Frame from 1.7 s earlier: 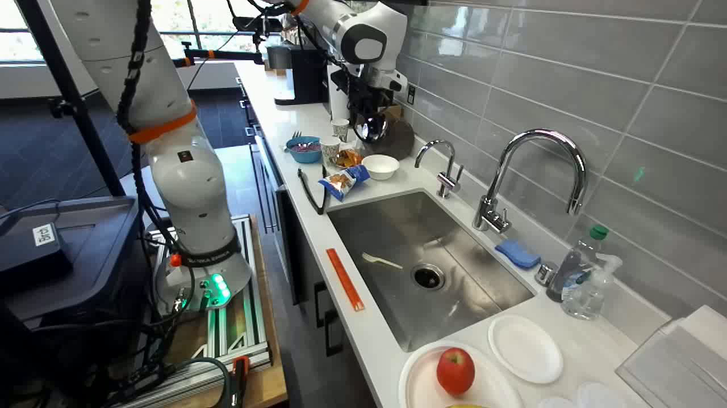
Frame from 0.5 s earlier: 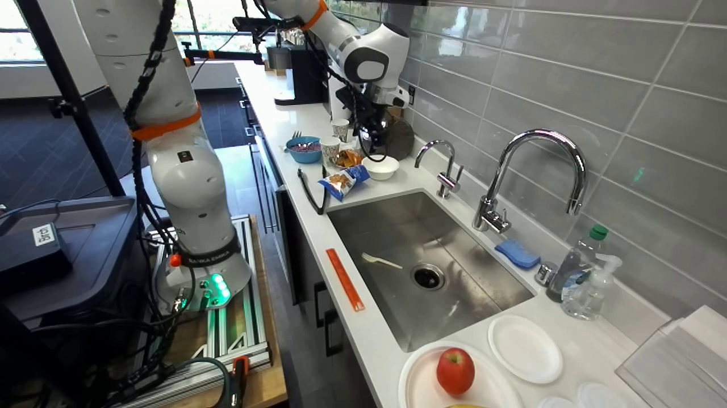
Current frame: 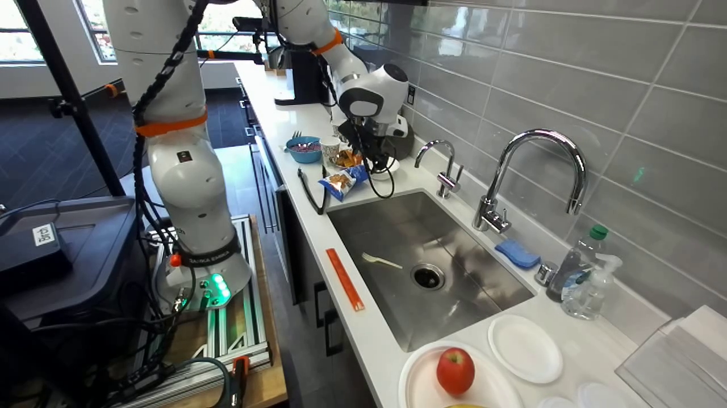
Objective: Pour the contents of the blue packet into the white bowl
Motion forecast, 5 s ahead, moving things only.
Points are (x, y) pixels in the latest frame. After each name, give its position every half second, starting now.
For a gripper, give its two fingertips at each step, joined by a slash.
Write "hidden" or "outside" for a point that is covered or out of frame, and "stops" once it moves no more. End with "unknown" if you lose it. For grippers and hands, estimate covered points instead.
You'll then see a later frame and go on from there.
blue snack packet: (344, 181) (344, 181) (344, 181) (344, 182) (344, 182) (344, 182) (345, 182) (346, 178) (348, 171) (351, 164) (357, 159)
gripper: (372, 173)/(355, 157) (363, 187)/(345, 171) (357, 192)/(340, 177) (355, 193)/(341, 181) (350, 189)/(347, 186) (349, 187)/(349, 187) (350, 186)/(349, 186) (350, 181)/(349, 181) (351, 173)/(350, 173) (354, 164)/(353, 164) (359, 155)/(359, 155)

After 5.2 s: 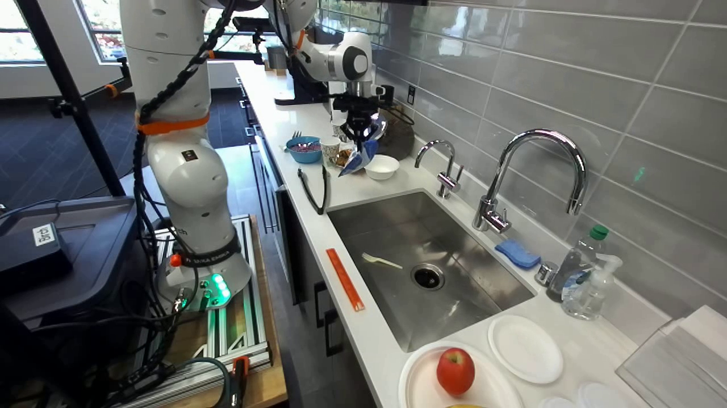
blue snack packet: (358, 158) (367, 154) (375, 151) (378, 148) (380, 144) (379, 142) (378, 139) (378, 136) stops
gripper: (361, 152)/(361, 152) (369, 151)/(369, 151) (376, 144)/(376, 144) (382, 138)/(382, 138) (381, 136)/(380, 136) (380, 133)/(380, 134) (378, 132)/(378, 132) (377, 133)/(376, 133) (378, 127)/(378, 128) (378, 123)/(378, 124) (378, 121)/(378, 122)

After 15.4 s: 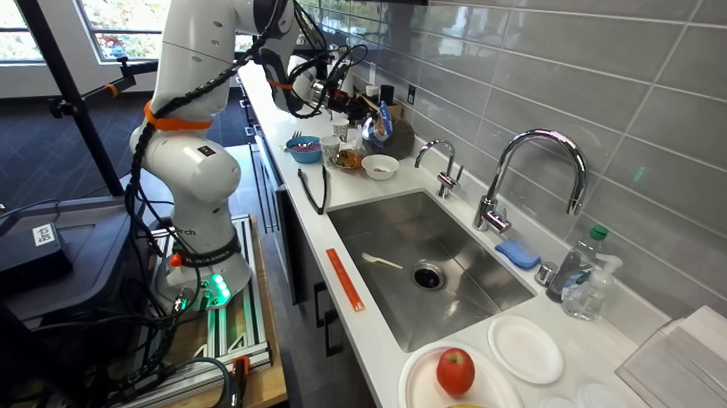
blue snack packet: (378, 126) (373, 132) (364, 145) (354, 161) (348, 172) (345, 177) stops
gripper: (378, 115)/(378, 116) (372, 121)/(372, 121) (365, 131)/(365, 131) (354, 150)/(353, 150) (350, 165)/(350, 165) (349, 168)/(349, 168) (348, 170)/(347, 170) (348, 170)/(347, 171) (347, 173)/(347, 174) (352, 171)/(344, 175) (359, 163)/(339, 173)

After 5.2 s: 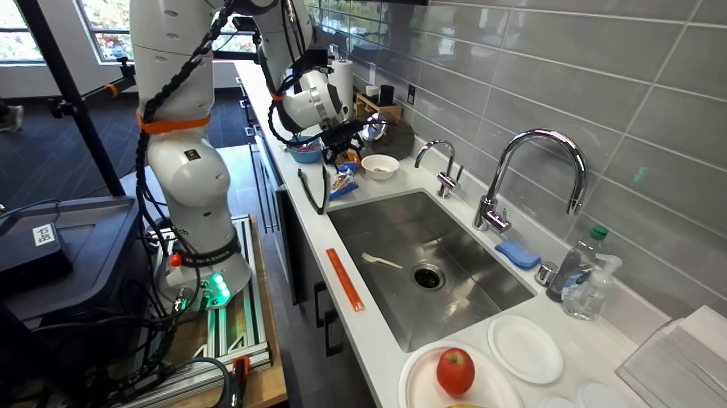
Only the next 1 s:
gripper: (360, 159)/(339, 170) (357, 150)/(335, 159) (347, 136)/(323, 141)

